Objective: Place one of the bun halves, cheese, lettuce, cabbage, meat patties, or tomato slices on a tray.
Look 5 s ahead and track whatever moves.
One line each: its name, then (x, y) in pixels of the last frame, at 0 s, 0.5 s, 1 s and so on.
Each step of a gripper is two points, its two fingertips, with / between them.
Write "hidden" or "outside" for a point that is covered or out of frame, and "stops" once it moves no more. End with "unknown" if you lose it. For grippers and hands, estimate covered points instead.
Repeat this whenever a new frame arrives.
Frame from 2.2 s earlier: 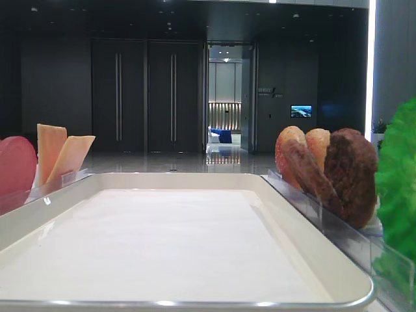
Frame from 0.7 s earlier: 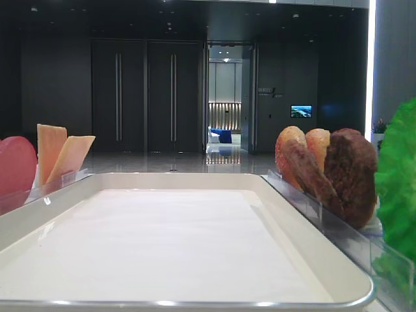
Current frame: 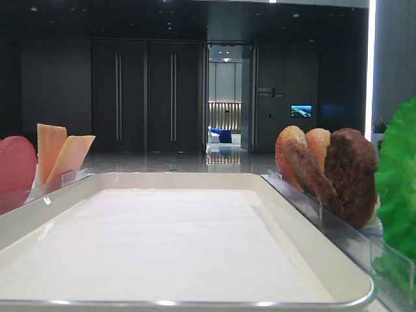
robot's left gripper: outside outside outside outside outside outside/(11, 128) outside outside outside (26, 122)/(45, 121) (110, 101)/(126, 97)

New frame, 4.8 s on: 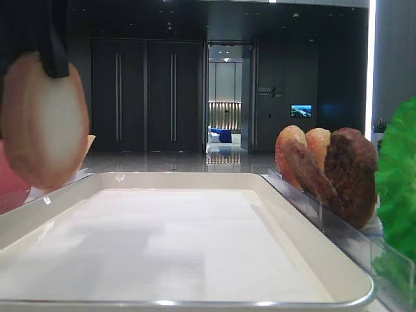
toasted bun half: (46, 121) (119, 116) (144, 138) (170, 160) (190, 178) (194, 185) (198, 192) (190, 215) (187, 226) stops
robot's left gripper: (62, 110)/(80, 108) (134, 110)/(147, 102) (170, 155)/(181, 147) (190, 175)/(201, 166) (190, 178)/(201, 169) (189, 181)/(200, 173) (191, 202)/(205, 192) (161, 234)/(191, 216) (120, 186)/(150, 169) (105, 102)/(136, 88) (4, 72)/(38, 71)

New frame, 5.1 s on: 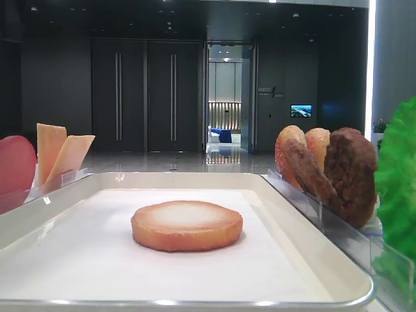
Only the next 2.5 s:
robot's left gripper: outside/(22, 69) outside stops

